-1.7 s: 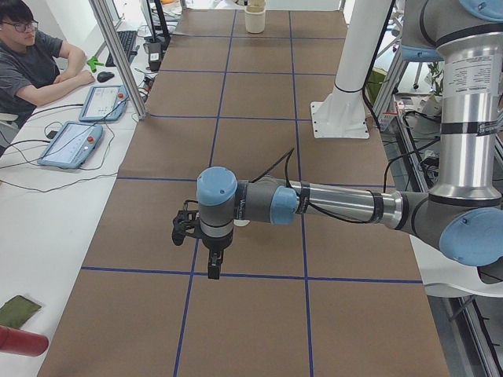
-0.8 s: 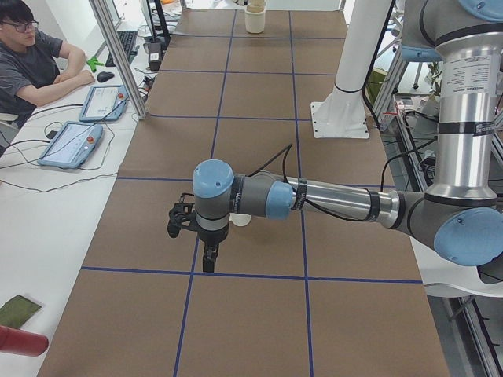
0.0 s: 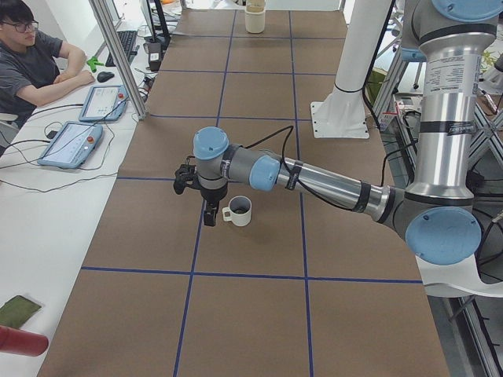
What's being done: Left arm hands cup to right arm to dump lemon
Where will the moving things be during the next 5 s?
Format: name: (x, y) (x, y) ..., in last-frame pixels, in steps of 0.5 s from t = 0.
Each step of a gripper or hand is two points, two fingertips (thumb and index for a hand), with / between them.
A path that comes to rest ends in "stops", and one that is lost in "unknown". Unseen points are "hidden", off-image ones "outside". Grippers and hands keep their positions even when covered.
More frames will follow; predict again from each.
white mug: (239, 211) (239, 211) (239, 211) (239, 211) (239, 211) (225, 189) (206, 159) (188, 130) (181, 120) (187, 112) (199, 100)
robot's left gripper: (212, 224)/(218, 200) (226, 218)/(226, 195) (231, 227)/(230, 205) (236, 228)/(236, 208) (239, 223)/(238, 214) (237, 201)/(237, 201) (214, 160)/(214, 159) (192, 128)/(192, 127) (182, 121)/(182, 121) (194, 111)/(194, 111) (205, 97)/(205, 97)
robot's right gripper: (245, 7)/(245, 2) (244, 10)/(244, 4) (244, 10)/(243, 5) (244, 10)/(243, 5) (243, 10)/(242, 5) (239, 11)/(238, 7) (227, 17)/(225, 12) (217, 42)/(212, 35) (223, 67)/(216, 60) (230, 77)/(221, 68) (232, 84)/(222, 74)

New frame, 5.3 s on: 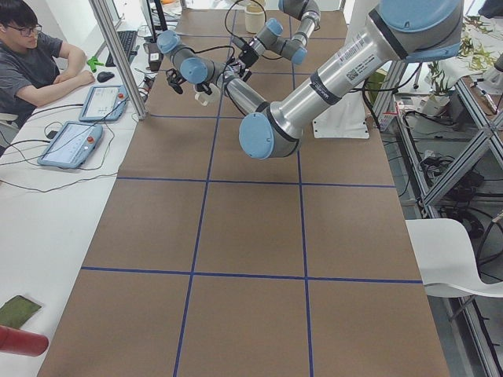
white mug: (207, 92) (213, 89) (219, 86) (223, 85) (225, 83) (225, 83) (225, 83) (224, 72) (222, 52) (220, 31) (232, 21)
hand on the left: (86, 72)/(94, 78) (86, 72)/(94, 78) (86, 72)/(94, 78) (86, 72)/(94, 78) (86, 72)/(94, 78) (86, 72)/(94, 78) (86, 72)/(94, 78) (76, 65)/(83, 69) (57, 51)/(63, 54) (37, 37)/(42, 38) (28, 43)/(37, 40)
robot's left gripper: (210, 94)/(210, 93) (217, 90)/(216, 89) (223, 88)/(222, 87) (226, 87)/(226, 87) (228, 85)/(228, 85) (229, 85)/(229, 84) (231, 87)/(227, 81) (225, 88)/(215, 74) (212, 93)/(202, 79) (204, 100)/(194, 86) (202, 105)/(192, 91)
robot's right gripper: (231, 86)/(221, 76) (230, 87)/(221, 77) (230, 87)/(221, 77) (229, 87)/(220, 77) (229, 88)/(220, 77) (229, 88)/(220, 78) (229, 88)/(221, 79) (229, 88)/(222, 79) (224, 72)/(219, 62) (222, 42)/(219, 32) (237, 25)/(234, 17)

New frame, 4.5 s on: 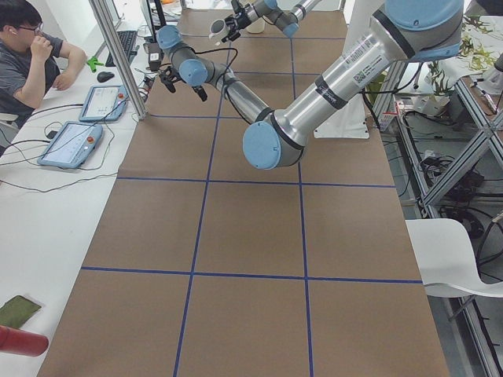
white mug: (220, 31) (232, 21) (244, 12) (248, 9) (252, 6) (256, 3) stops
hand on the left: (37, 37)/(42, 38) (28, 43)/(36, 40) (20, 49)/(31, 42) (19, 51)/(31, 45) (19, 52)/(30, 47) (18, 54)/(29, 49) (19, 55)/(31, 49) stops
robot's left gripper: (204, 100)/(194, 86) (202, 105)/(192, 91) (202, 105)/(192, 91) (202, 103)/(193, 89) (202, 102)/(193, 88) (200, 100)/(191, 85) (198, 97)/(189, 82) (195, 96)/(187, 81) stops
robot's right gripper: (222, 41)/(219, 32) (237, 25)/(234, 17) (246, 18)/(244, 14) (252, 9)/(251, 8) (256, 4)/(256, 9) (258, 0)/(259, 9) outside/(255, 6) outside/(254, 2) outside outside outside

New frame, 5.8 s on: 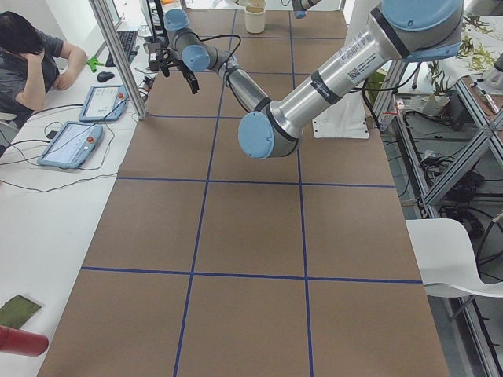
white mug: (256, 1) (255, 1) (254, 1) (254, 1) (254, 1) (247, 0) (240, 0) (222, 2) (205, 4) (211, 26) (222, 51)
robot's left gripper: (194, 93)/(187, 78) (195, 94)/(187, 79) (195, 95)/(188, 80) (196, 96)/(188, 81) (197, 98)/(190, 83) (198, 100)/(191, 85) (197, 107)/(192, 91) (197, 108)/(192, 92) (197, 108)/(192, 92) (198, 105)/(193, 89) (200, 103)/(196, 87)
robot's right gripper: outside outside outside outside outside/(260, 4) outside/(254, 3) outside outside (205, 11)/(204, 2) (214, 40)/(211, 27) (223, 64)/(220, 50)

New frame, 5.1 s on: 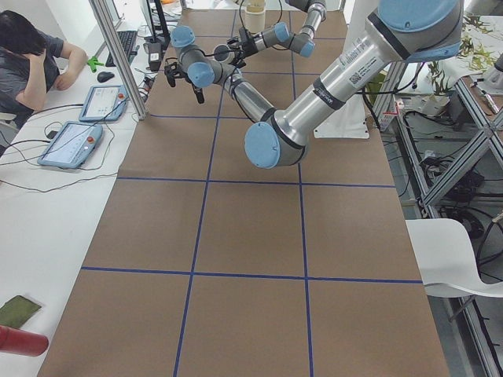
hand on the left: (25, 55)/(36, 49) (27, 54)/(39, 47) (29, 54)/(41, 46) (31, 53)/(44, 44) (32, 54)/(45, 44) (34, 54)/(46, 45) (34, 55)/(47, 45) (30, 54)/(41, 43) (27, 50)/(34, 39) (24, 46)/(27, 35) (20, 43)/(21, 33)
robot's left gripper: (201, 103)/(197, 86) (210, 96)/(206, 78) (217, 86)/(214, 68) (227, 81)/(224, 62) (230, 78)/(227, 61) (230, 76)/(228, 64) (229, 73)/(228, 64) (229, 72)/(228, 66) (228, 70)/(228, 69) (227, 70)/(227, 69) (216, 72)/(216, 71)

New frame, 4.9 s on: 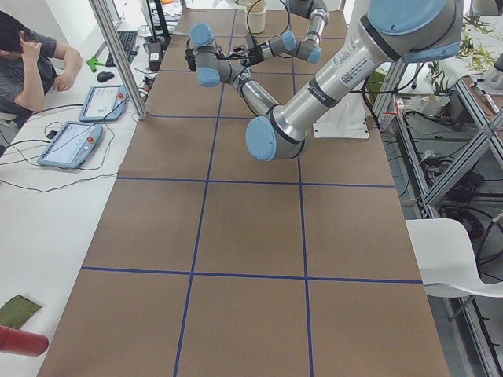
white mug: (218, 57) hidden hidden hidden (146, 165) (167, 176) (193, 190) (216, 203) (227, 209) (233, 212) (235, 212)
hand on the left: (21, 42)/(21, 32) (14, 48)/(18, 41) (10, 51)/(16, 46) stops
robot's left gripper: (219, 71)/(218, 71) (195, 77)/(195, 76) (174, 93)/(174, 92) (149, 111)/(149, 110) (142, 157)/(142, 157) (167, 191)/(168, 190) (196, 202)/(196, 201) (217, 208)/(217, 207) (228, 212)/(228, 211) (235, 215)/(236, 210) (237, 214)/(240, 194)
robot's right gripper: (229, 74)/(226, 59) (228, 73)/(225, 57) (217, 67)/(214, 52) (207, 51)/(203, 39) (211, 33)/(208, 24) (215, 25)/(213, 17) (222, 20)/(220, 13) (233, 16)/(231, 9) (242, 12)/(240, 5) (245, 13)/(243, 6) (245, 14)/(244, 7)

